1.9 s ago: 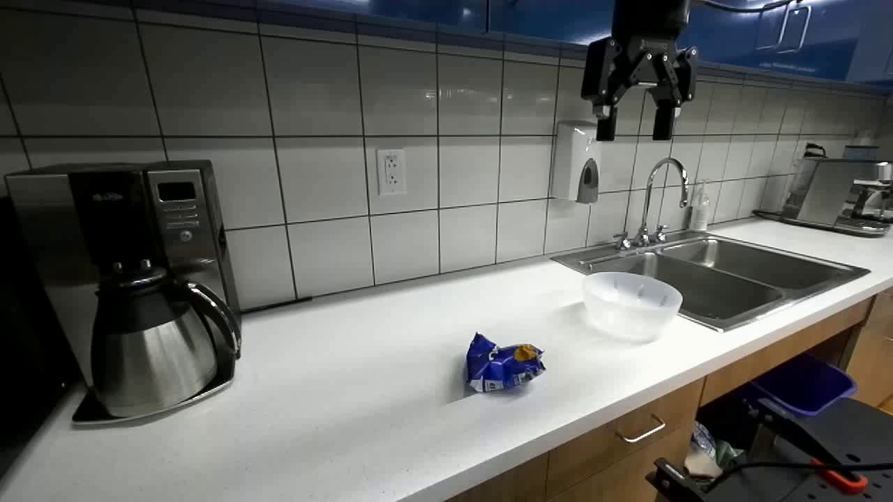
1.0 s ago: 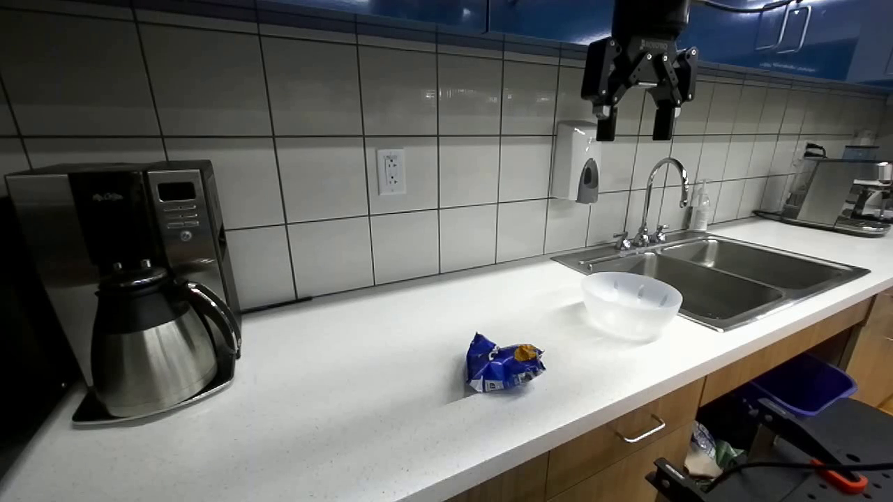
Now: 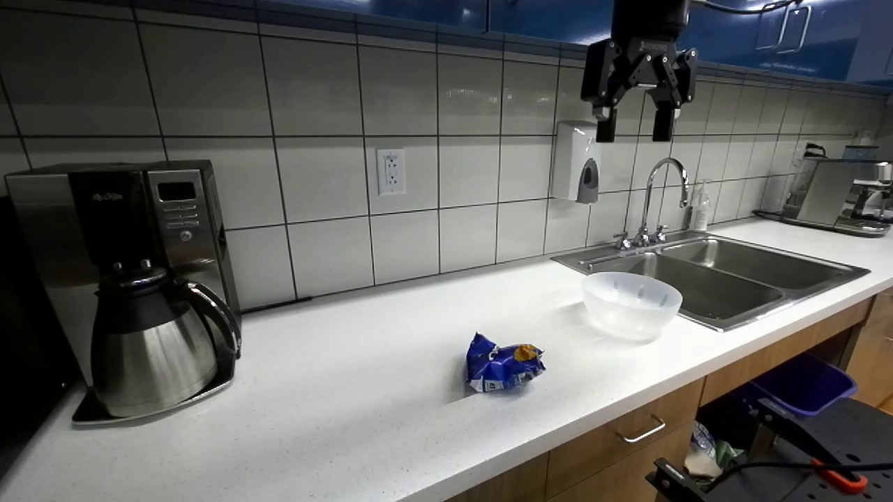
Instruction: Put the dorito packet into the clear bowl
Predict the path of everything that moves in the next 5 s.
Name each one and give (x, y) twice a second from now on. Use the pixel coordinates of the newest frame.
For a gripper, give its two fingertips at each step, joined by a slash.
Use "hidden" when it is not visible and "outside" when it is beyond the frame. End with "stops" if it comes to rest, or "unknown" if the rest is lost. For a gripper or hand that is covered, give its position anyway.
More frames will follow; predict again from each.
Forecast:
gripper: (657, 141)/(608, 143) (640, 174)/(594, 179) (621, 216)/(574, 226) (615, 258)/(558, 271) (595, 282)/(535, 290) (580, 296)/(523, 302) (565, 312)/(513, 316) (548, 328)/(499, 330) (544, 336)/(497, 337) (539, 335)/(493, 334) (533, 346)/(486, 343)

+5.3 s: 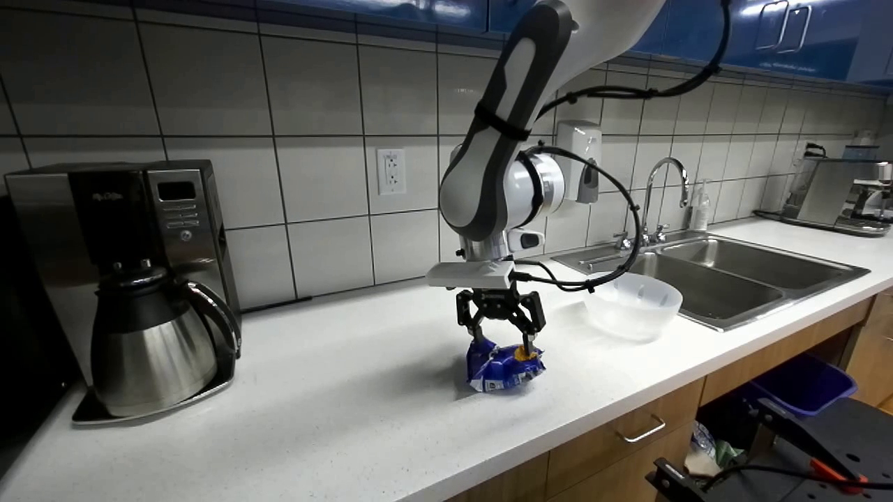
blue Doritos packet: (504, 365) (504, 365) (504, 365) (504, 365) (505, 366) (504, 363) (504, 339) (515, 309) (539, 288) (572, 270) (603, 264)
gripper: (528, 353)/(481, 349) (527, 355)/(480, 351) (524, 355)/(478, 350) (520, 356)/(475, 348) (514, 358)/(485, 353) (501, 357)/(497, 357) (499, 330)/(499, 330) (508, 300)/(508, 300) (535, 277)/(535, 277) (570, 257)/(569, 257) (599, 257)/(599, 257)

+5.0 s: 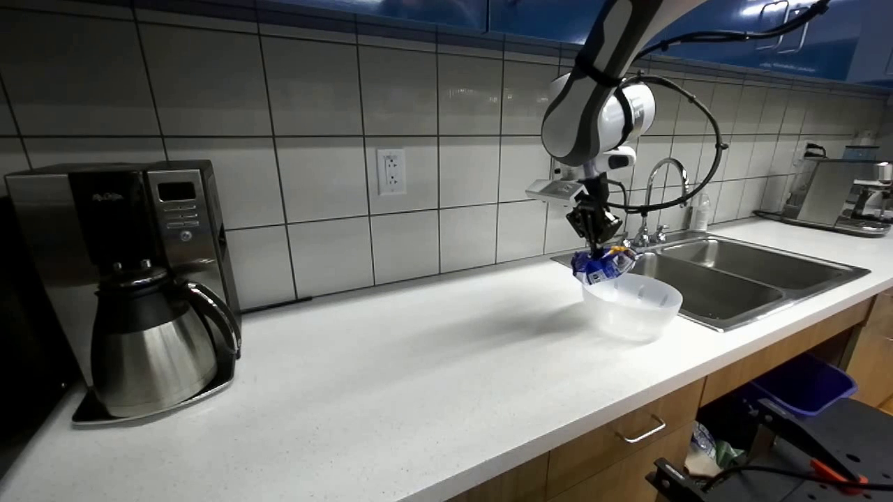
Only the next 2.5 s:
blue Doritos packet: (603, 264) (634, 269) (644, 292) (643, 303) stops
gripper: (599, 257)/(599, 257) (629, 261)/(629, 261) (639, 285)/(638, 285) (638, 288)/(622, 282) (631, 272)/(603, 263) (620, 261)/(582, 256)

